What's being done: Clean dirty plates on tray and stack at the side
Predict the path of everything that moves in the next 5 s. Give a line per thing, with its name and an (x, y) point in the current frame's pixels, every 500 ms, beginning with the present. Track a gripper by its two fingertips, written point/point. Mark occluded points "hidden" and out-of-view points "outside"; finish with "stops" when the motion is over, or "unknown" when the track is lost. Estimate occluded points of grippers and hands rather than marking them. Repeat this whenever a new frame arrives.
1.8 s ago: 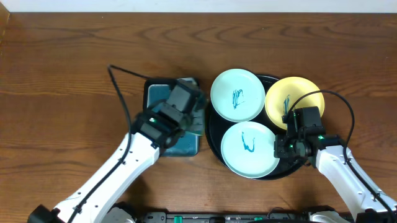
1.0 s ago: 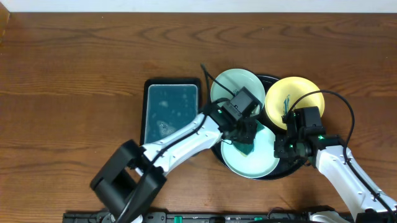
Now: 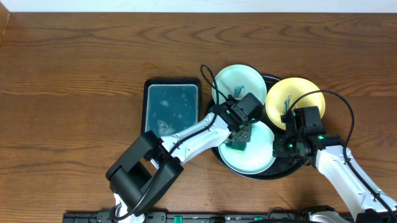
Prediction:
green and yellow sponge: (239, 138) (245, 149) (248, 152) (241, 142) (242, 147) (239, 143) (210, 129) (175, 120) (163, 123) stops
mint green plate: (247, 146) (250, 149) (251, 149) (248, 146) (249, 147) (250, 148) (250, 147) (250, 147) (256, 150) (249, 147) (254, 140)
mint green plate: (239, 91) (237, 94) (236, 94) (240, 91) (240, 91) (238, 92) (238, 92) (238, 92) (231, 97) (236, 93) (238, 92)
yellow plate: (295, 105) (294, 103) (294, 103) (296, 106) (296, 106) (295, 104) (295, 104) (295, 104) (288, 99) (293, 103) (295, 105)
robot's left gripper: (235, 133)/(236, 133) (240, 141)/(242, 141) (251, 152)/(253, 152) (236, 131)/(237, 131) (239, 142)/(241, 142) (241, 146)/(243, 146) (209, 121)/(210, 121) (171, 112)/(173, 111) (159, 116)/(160, 115) stops
robot's right gripper: (276, 146)/(276, 146) (278, 146)/(278, 146) (280, 147)/(280, 147) (277, 147)/(277, 147) (278, 147)/(278, 147) (279, 147)/(279, 147) (276, 147)/(281, 147) (272, 148)/(283, 149) (261, 141)/(287, 144) (275, 146)/(275, 146) (273, 147)/(273, 147)

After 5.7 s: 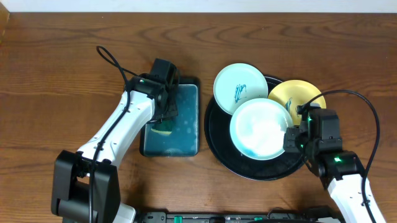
green and yellow sponge: (163, 123) (163, 127) (163, 130) stops
mint green plate: (261, 129) (258, 122) (255, 117) (253, 114) (256, 113) (261, 109) (270, 107) (304, 104) (327, 107) (338, 116) (348, 125)
robot's left gripper: (159, 114)/(161, 114) (160, 118)/(162, 118) (160, 125)/(162, 125) stops
robot's right gripper: (290, 130)/(290, 130) (292, 124)/(292, 124) (281, 113)/(281, 113) (277, 113)/(277, 113) (279, 112)/(279, 112) (283, 110)/(283, 110) (296, 110)/(296, 110) (331, 116)/(331, 116) (369, 133)/(369, 133) (382, 152)/(382, 152) (368, 150)/(369, 151)

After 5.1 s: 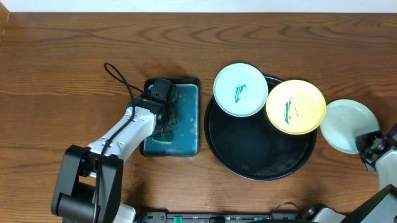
green and yellow sponge: (163, 131) (163, 131) (163, 131) (163, 131) (163, 131) (163, 131) (164, 132) (167, 133) (172, 132) (172, 123) (169, 110)
yellow plate: (296, 107) (296, 107) (295, 107) (298, 102) (281, 116) (263, 130) (257, 135) stops
robot's left gripper: (160, 125)/(162, 125) (160, 125)/(162, 125) (160, 126)/(162, 125) (160, 126)/(162, 125) (160, 126)/(162, 125) (160, 126)/(162, 125) (161, 126)/(163, 126) (163, 127)/(165, 127) (169, 128)/(171, 128) (169, 119)/(171, 119) (165, 108)/(166, 108)
robot's right gripper: (365, 145)/(367, 151) (344, 111)/(352, 120) (323, 105)/(332, 111) (323, 113)/(323, 113) (305, 129)/(305, 129) (289, 137)/(289, 137) (282, 139)/(282, 139) stops

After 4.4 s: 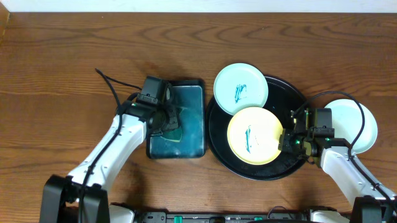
green and yellow sponge: (173, 125) (170, 113) (169, 108) (169, 108) (169, 107) (169, 104) (171, 103) (177, 106) (183, 110) (189, 114) (190, 115)
robot's left gripper: (169, 122)/(171, 122) (165, 109)/(167, 108) (164, 107)/(166, 107) (164, 108)/(166, 108) (164, 108)/(166, 108) (164, 107)/(166, 107) (165, 100)/(167, 101) (166, 100)/(168, 100) (174, 104)/(176, 104) stops

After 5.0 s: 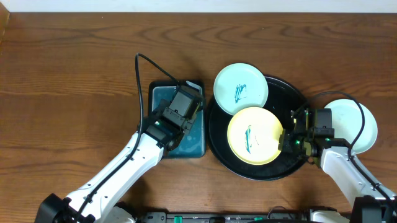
green and yellow sponge: (190, 115) (190, 115) (190, 115) (190, 115) (189, 116) (208, 118) (239, 121) (257, 129) (254, 141) (247, 145) (247, 148)
mint green plate: (241, 90) (241, 90) (241, 90) (241, 90) (241, 90) (241, 90) (241, 90) (241, 90) (242, 90) (248, 91) (248, 94)
robot's left gripper: (174, 106)/(176, 107) (174, 106)/(176, 107) (174, 106)/(176, 107) (175, 110)/(176, 110) (175, 112)/(177, 111) (195, 104)/(196, 103) (233, 109)/(234, 109) (256, 128)/(257, 129) (249, 138)/(251, 139) (240, 141)/(241, 141) (242, 145)/(243, 145)

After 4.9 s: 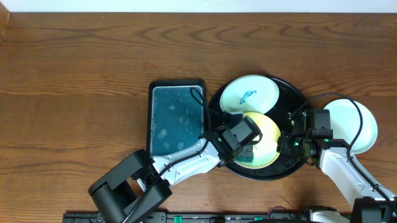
green and yellow sponge: (246, 147) (250, 148) (251, 145) (250, 141) (250, 140) (251, 149) (238, 133) (239, 141) (253, 151) (234, 137) (228, 131)
mint green plate: (249, 96) (244, 87) (243, 85) (244, 85) (244, 85) (245, 85) (249, 84) (245, 85) (245, 85) (249, 84) (249, 84)
robot's left gripper: (241, 145)/(243, 145) (249, 141)/(251, 141) (249, 139)/(250, 139) (230, 135)/(231, 135) (250, 133)/(252, 134) (245, 147)/(247, 147) (234, 128)/(236, 128) (238, 137)/(240, 137) (251, 146)/(252, 146) (228, 131)/(230, 132) (216, 126)/(217, 126)

